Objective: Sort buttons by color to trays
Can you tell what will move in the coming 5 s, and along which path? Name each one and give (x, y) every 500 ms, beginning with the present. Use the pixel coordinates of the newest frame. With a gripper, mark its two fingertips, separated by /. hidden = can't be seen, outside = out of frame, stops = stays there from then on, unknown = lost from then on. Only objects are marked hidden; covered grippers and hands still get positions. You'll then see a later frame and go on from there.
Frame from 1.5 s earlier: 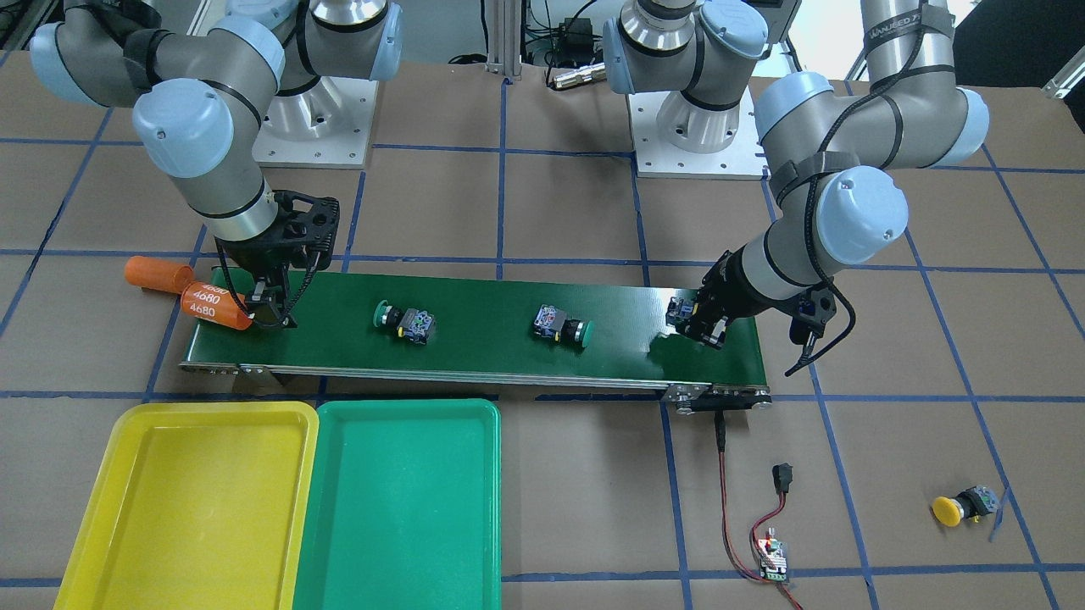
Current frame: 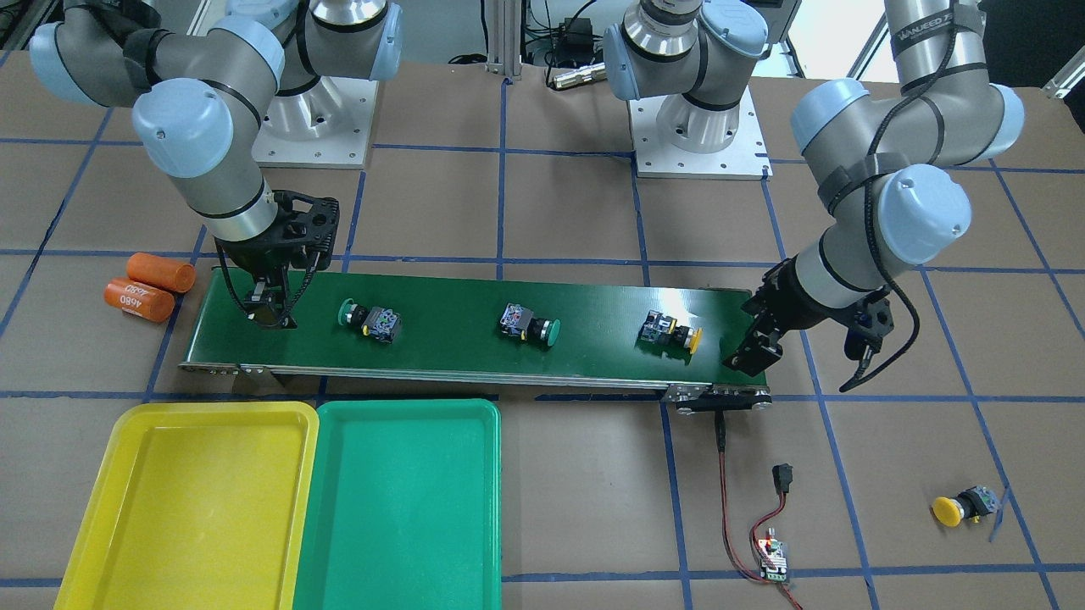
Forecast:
green push button: (368, 319) (357, 318) (347, 317) (336, 317) (325, 318) (314, 319) (307, 327) (315, 353) (337, 396) (360, 438) (373, 463)
green push button: (529, 325) (518, 325) (508, 324) (497, 324) (486, 324) (474, 323) (462, 322) (451, 322) (439, 321) (427, 321) (416, 320)
yellow push button: (670, 334) (660, 333) (650, 333) (640, 332) (628, 332) (616, 331) (605, 330) (593, 330) (582, 330) (570, 329) (558, 328)
robot's left gripper: (742, 314)/(724, 364) (838, 323)/(809, 366) (956, 372)/(909, 396) (1032, 452)/(966, 446) (1029, 498)/(963, 469) (1020, 510)/(957, 471) (1012, 517)/(952, 471) (1009, 520)/(950, 474) (1005, 521)/(946, 476) (1001, 524)/(943, 478) (981, 526)/(931, 484)
robot's right gripper: (302, 268)/(290, 323) (303, 268)/(291, 322) (303, 268)/(291, 323) (305, 275)/(293, 330) (310, 285)/(298, 339) (310, 292)/(301, 336) (308, 307)/(303, 331) (313, 341)/(309, 365) (360, 402)/(356, 428) (367, 424)/(362, 455) (363, 408)/(355, 460)

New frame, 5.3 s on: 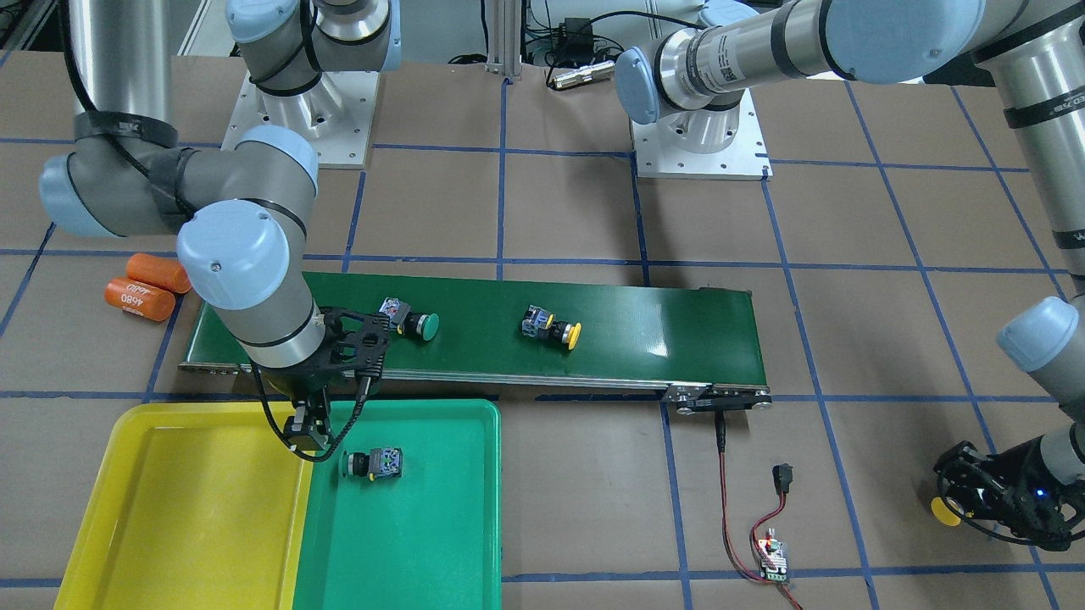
green push button: (409, 319) (396, 319) (384, 318) (371, 317) (362, 317) (352, 317) (343, 317) (344, 364) (345, 412) (350, 454) (359, 492)
yellow push button: (551, 327) (539, 327) (527, 326) (516, 325) (504, 325) (493, 324) (482, 324) (469, 323) (457, 322) (445, 322) (432, 321)
yellow push button: (965, 505) (962, 479) (915, 432) (842, 372) (804, 361) (767, 350) (730, 339) (716, 336) (703, 333) (690, 332) (678, 331)
robot's left gripper: (965, 516)/(940, 495) (953, 489)/(950, 486) (899, 434)/(897, 433) (829, 388)/(829, 387) (785, 374)/(784, 373) (751, 362)/(750, 361) (729, 357)/(728, 356) (715, 352)/(714, 351) (701, 350)/(701, 349) (698, 359)/(682, 328) (715, 346)/(685, 294)
robot's right gripper: (341, 385)/(330, 438) (307, 321)/(297, 371) (315, 290)/(307, 337) (321, 289)/(310, 335) (322, 288)/(311, 335) (323, 288)/(312, 334) (326, 291)/(318, 324) (324, 303)/(318, 328) (319, 379)/(312, 406) (350, 430)/(346, 460) (355, 423)/(349, 467)

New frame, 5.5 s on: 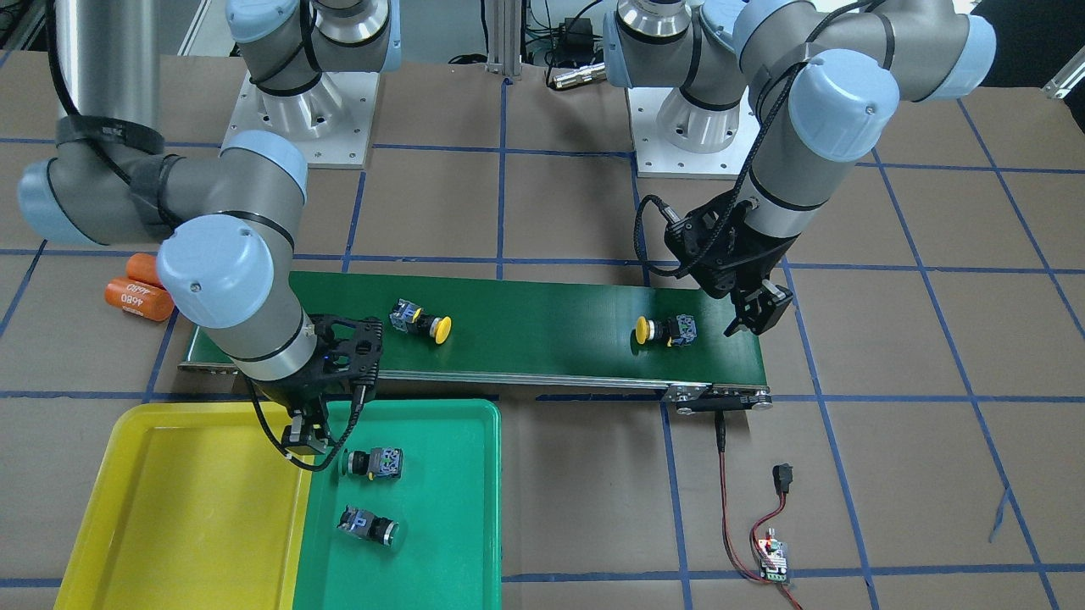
yellow push button: (420, 320) (407, 320) (393, 319) (380, 319) (367, 319) (353, 319) (341, 325) (329, 330) (314, 338) (265, 389) (215, 439)
yellow push button: (666, 330) (653, 330) (640, 329) (627, 328) (613, 328) (599, 327) (587, 326) (575, 326) (562, 325) (550, 325) (537, 324)
robot's left gripper: (727, 329)/(682, 277) (768, 283)/(695, 250) (774, 225)/(697, 220) stops
robot's right gripper: (335, 392)/(328, 440) (279, 321)/(271, 377) (294, 287)/(280, 345) (310, 275)/(294, 330) (319, 275)/(303, 327) (322, 277)/(307, 329) (323, 278)/(309, 330) (322, 286)/(308, 331) (306, 326)/(300, 346) (257, 402)/(250, 424) (173, 439)/(165, 463)

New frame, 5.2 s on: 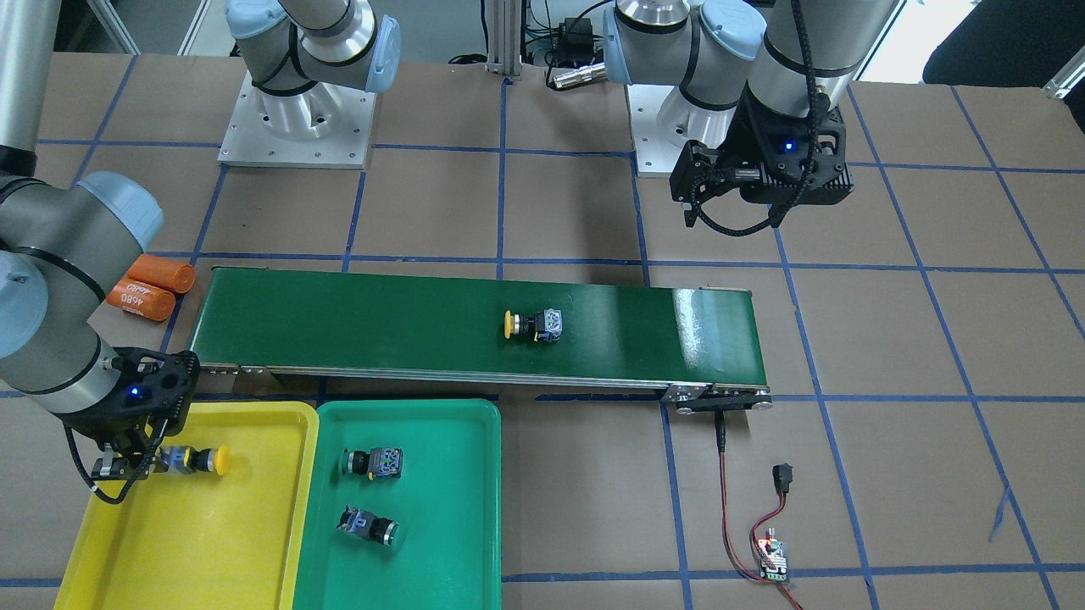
yellow push button: (532, 324) (520, 324) (508, 323) (495, 322) (483, 322) (471, 322) (459, 322) (448, 322) (436, 321) (424, 320) (413, 319)
robot's right gripper: (169, 434)/(159, 465) (181, 397)/(163, 456) (223, 330)/(210, 384) (291, 292)/(281, 344) (315, 287)/(306, 337) stops

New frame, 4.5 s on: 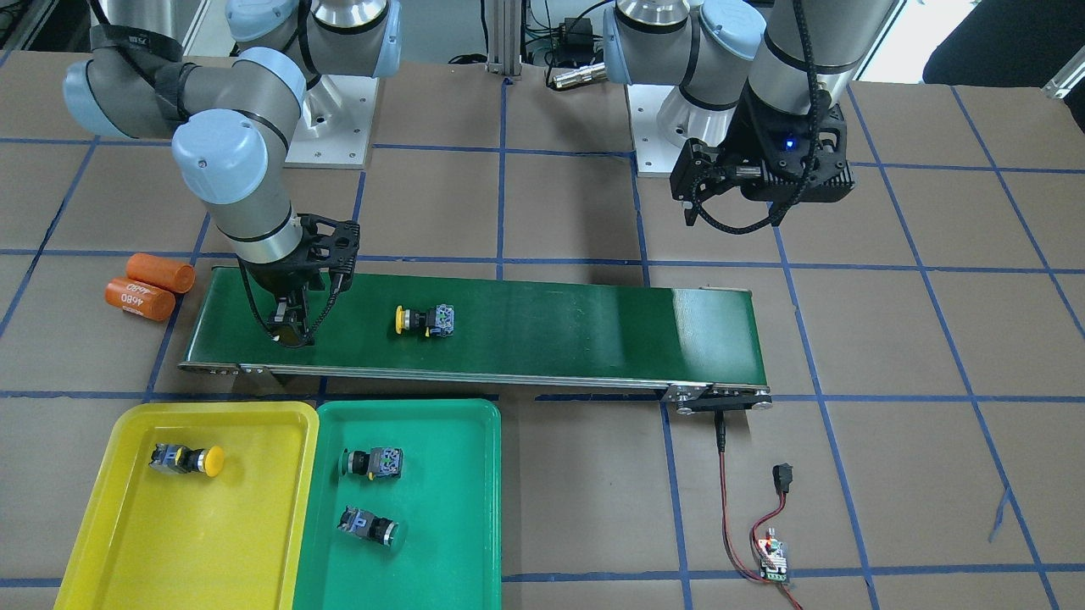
yellow push button: (424, 320) (412, 319) (401, 318) (389, 318) (377, 317) (365, 317) (353, 317) (341, 316) (329, 316) (314, 340) (296, 390)
robot's left gripper: (768, 222)/(691, 221) (768, 222)/(691, 221) (769, 221)/(692, 220) (769, 221)/(692, 219) (772, 222)/(694, 221) (774, 193)/(695, 191) (761, 179)/(684, 179) (749, 184)/(674, 183) (736, 183)/(661, 181) (737, 172)/(662, 170) (722, 188)/(651, 185)
robot's right gripper: (317, 290)/(307, 340) (317, 290)/(307, 340) (317, 290)/(307, 340) (317, 290)/(307, 340) (317, 290)/(307, 340) (317, 290)/(307, 340) (317, 290)/(307, 340) (317, 290)/(307, 340) (317, 293)/(307, 340) (316, 312)/(311, 336) (309, 327)/(305, 346)

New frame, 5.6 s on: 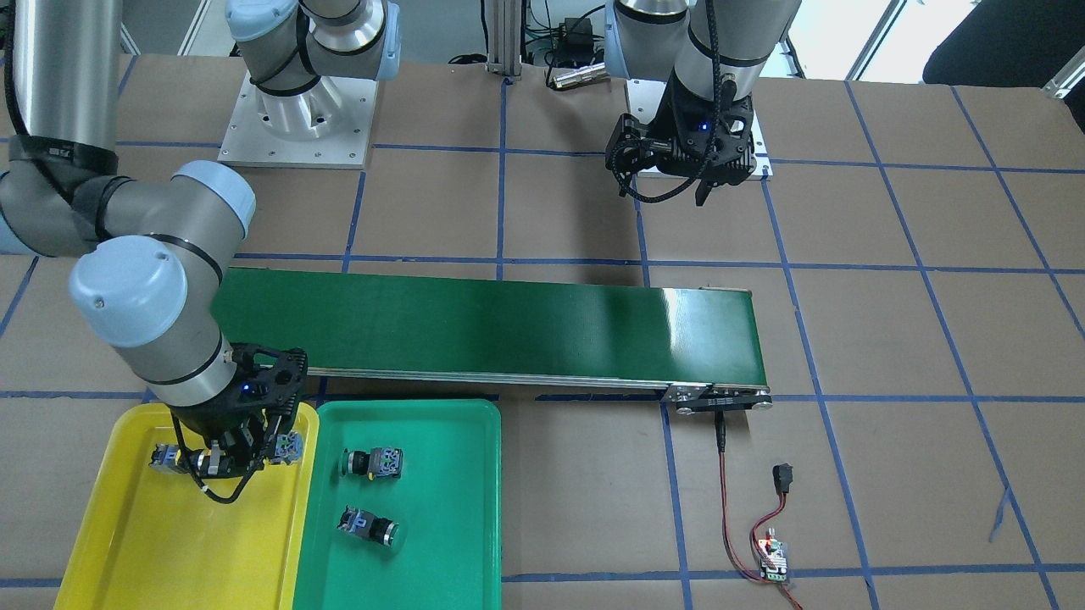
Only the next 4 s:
yellow push button: (273, 451) (268, 458) (263, 466) stops
robot's left gripper: (694, 202)/(624, 192) (692, 203)/(623, 194) (698, 202)/(627, 193) (706, 207)/(635, 198) (716, 231)/(644, 225) (715, 238)/(644, 232) stops
robot's right gripper: (263, 437)/(257, 460) (251, 439)/(239, 480) (248, 391)/(226, 460) (248, 289)/(225, 358) (265, 209)/(227, 275) (299, 183)/(228, 234) (303, 178)/(224, 193) (303, 182)/(228, 186) (306, 185)/(220, 192)

